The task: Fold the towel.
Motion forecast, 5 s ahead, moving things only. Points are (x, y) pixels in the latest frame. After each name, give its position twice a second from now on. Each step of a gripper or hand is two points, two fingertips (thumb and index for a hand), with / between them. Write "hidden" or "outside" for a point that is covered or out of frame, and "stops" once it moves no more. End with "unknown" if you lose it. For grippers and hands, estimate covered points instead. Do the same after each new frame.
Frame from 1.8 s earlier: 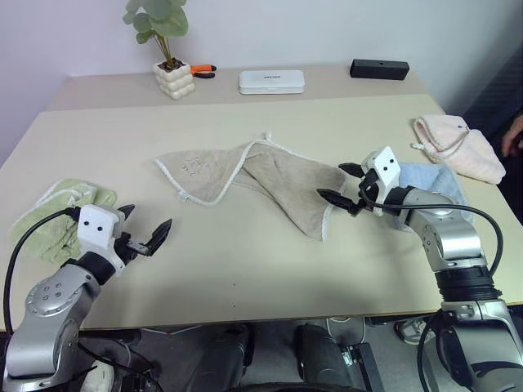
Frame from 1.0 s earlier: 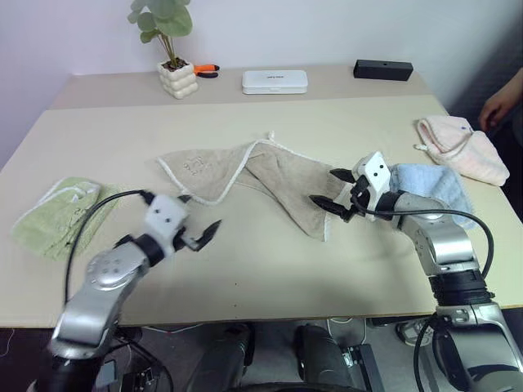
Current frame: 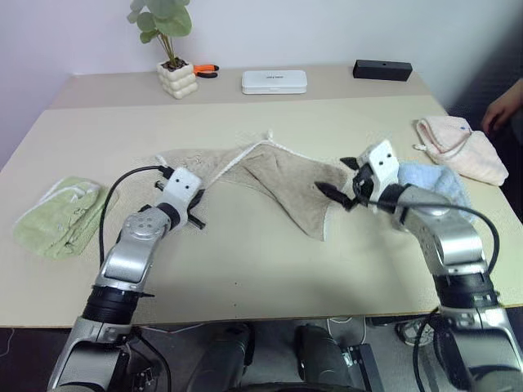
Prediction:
beige towel with white trim: (261, 180) (261, 180) (268, 177) (235, 117) (235, 171) (237, 203) stops
left gripper: (199, 189)/(203, 190) (188, 189)/(191, 191) (174, 170)/(178, 171) (119, 113)/(123, 116) (119, 194)/(121, 196) (126, 215)/(128, 218) (133, 200)/(135, 202) (157, 201)/(162, 207) (197, 202)/(212, 218) (235, 203)/(257, 229) (231, 207)/(255, 231)
right gripper: (340, 159)/(315, 183) (346, 161)/(326, 177) (347, 150)/(343, 157) (344, 94)/(344, 97) (354, 158)/(352, 164) (343, 180)/(340, 186) (333, 168)/(330, 173) (338, 177)/(332, 181) (347, 199)/(331, 200) (343, 215)/(322, 211) (345, 200)/(337, 201)
human hand: (494, 131)/(484, 134) (492, 130)/(481, 133) (489, 129)/(477, 130) (477, 113)/(464, 111) (474, 119)/(461, 119) (471, 124)/(459, 124) (467, 124)/(455, 122) (465, 124)/(454, 123) (465, 124)/(454, 123) (466, 125)/(454, 124) (470, 126)/(458, 125)

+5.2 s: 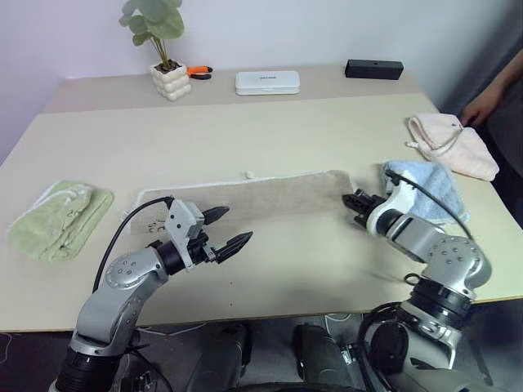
beige towel with white trim: (241, 201) (253, 200) (249, 204) (248, 205) (248, 205) (248, 205) (241, 206) (217, 203) (236, 208) stops
left gripper: (230, 208)/(253, 232) (220, 204)/(245, 227) (209, 200)/(236, 220) (199, 197)/(222, 214) (190, 203)/(206, 213) (182, 208)/(190, 212) (168, 212)/(172, 215) (154, 171)/(157, 174) (253, 214)/(254, 216) (212, 190)/(214, 193) (198, 188)/(200, 191)
right gripper: (346, 194)/(342, 198) (334, 187)/(329, 194) (300, 186)/(291, 199) (282, 180)/(276, 194) (271, 178)/(264, 203) (260, 176)/(252, 211) (256, 180)/(248, 220) (271, 185)/(261, 223) (276, 182)/(263, 218) (284, 186)/(279, 199) (274, 187)/(268, 195)

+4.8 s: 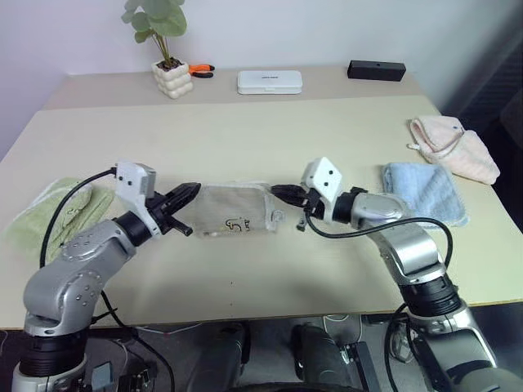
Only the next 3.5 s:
beige towel with white trim: (235, 209) (235, 209) (234, 210) (236, 207) (358, 123) (425, 184) stops
left gripper: (199, 183)/(201, 185) (196, 196)/(198, 199) (191, 206)/(192, 208) (190, 209)/(191, 211) (224, 195)/(226, 198) (243, 194)/(244, 197) (209, 189)/(211, 192) (181, 185)/(184, 188)
right gripper: (271, 187)/(270, 190) (278, 186)/(265, 201) (272, 192)/(256, 206) (264, 197)/(253, 201) (379, 115)/(377, 120) (449, 196)/(442, 201) (383, 172)/(369, 185) (330, 154)/(310, 173)

